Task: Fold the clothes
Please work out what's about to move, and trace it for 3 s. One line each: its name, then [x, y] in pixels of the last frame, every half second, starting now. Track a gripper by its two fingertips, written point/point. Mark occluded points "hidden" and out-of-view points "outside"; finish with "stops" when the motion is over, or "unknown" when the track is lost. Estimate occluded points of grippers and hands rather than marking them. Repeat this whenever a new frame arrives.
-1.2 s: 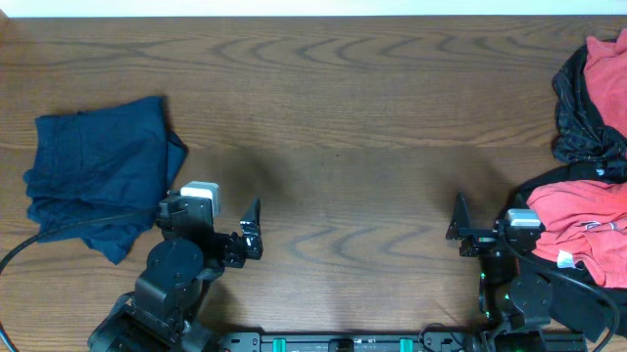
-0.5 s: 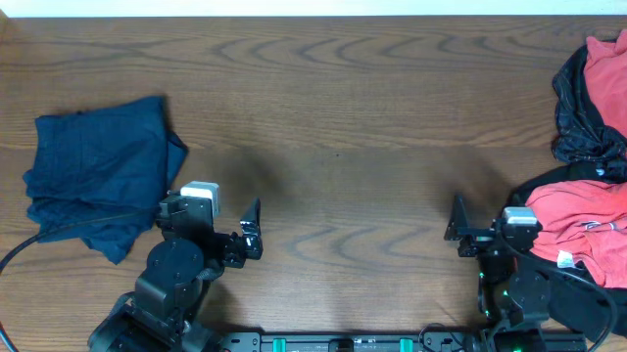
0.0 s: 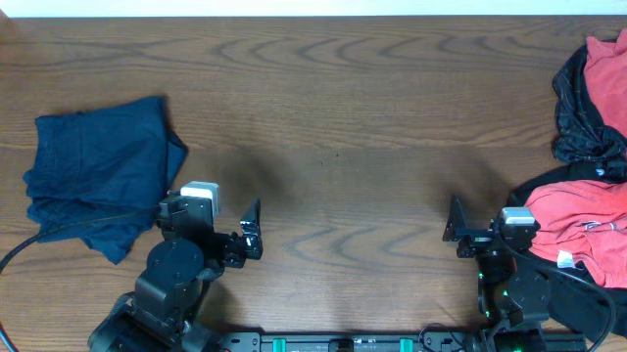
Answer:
robot's left gripper: [203, 193]/[259, 200] [171, 217]/[227, 214] [143, 242]/[193, 223] [160, 201]/[212, 195] stops

